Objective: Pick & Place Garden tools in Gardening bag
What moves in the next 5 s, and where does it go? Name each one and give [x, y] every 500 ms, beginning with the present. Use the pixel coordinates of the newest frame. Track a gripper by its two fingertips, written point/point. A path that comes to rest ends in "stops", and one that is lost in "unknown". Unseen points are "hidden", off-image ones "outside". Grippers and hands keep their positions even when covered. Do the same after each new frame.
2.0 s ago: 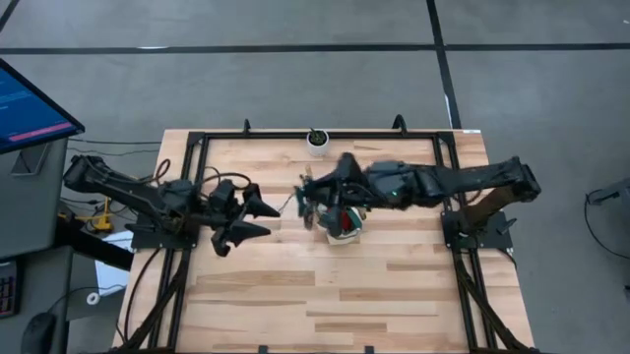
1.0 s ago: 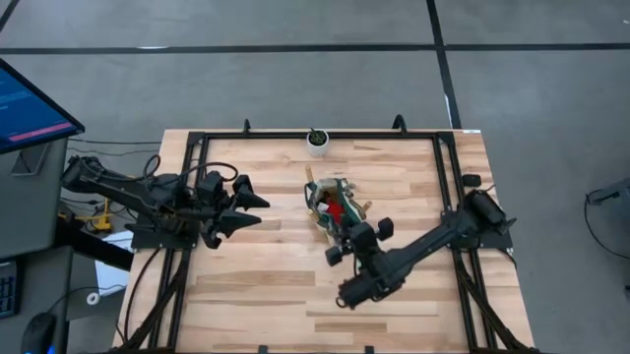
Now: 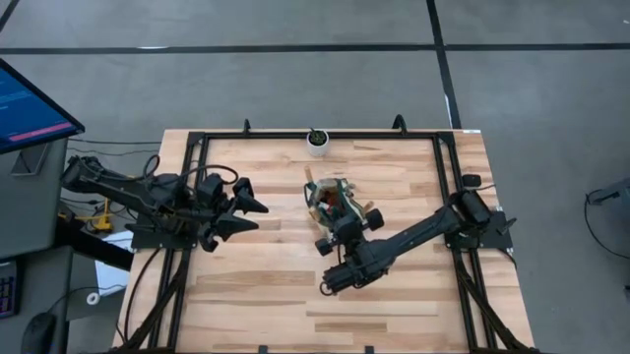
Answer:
robot's left gripper: [268, 211]/[259, 225] [268, 211]/[259, 225] [268, 211]/[259, 225] [268, 211]/[259, 225] [268, 211]/[259, 225] [268, 211]/[259, 225] [265, 203]/[256, 217] [244, 157]/[245, 160] [240, 147]/[240, 147] [257, 187]/[257, 187] [216, 177]/[216, 177]
robot's right gripper: [335, 210]/[338, 208] [335, 216]/[338, 215] [339, 216]/[342, 215] [343, 213]/[346, 212] [351, 219]/[354, 218] [348, 221]/[361, 218] [355, 207]/[374, 200] [420, 159]/[434, 147] [430, 174]/[430, 173] [434, 197]/[434, 197] [439, 184]/[439, 184]

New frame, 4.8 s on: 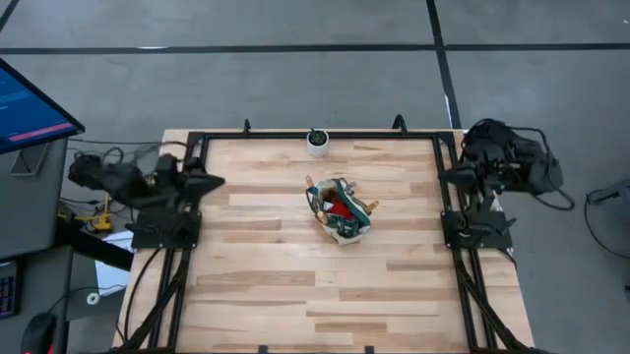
robot's left gripper: [230, 183]/[230, 183] [216, 180]/[216, 180] [207, 179]/[207, 179] [212, 177]/[212, 177] [225, 207]/[225, 207] [235, 226]/[235, 226] [240, 236]/[240, 236] stops
robot's right gripper: [440, 175]/[440, 175] [457, 218]/[457, 218] [450, 182]/[450, 182] [427, 189]/[427, 189] [412, 207]/[412, 207] [404, 209]/[404, 209] [406, 200]/[406, 200] stops

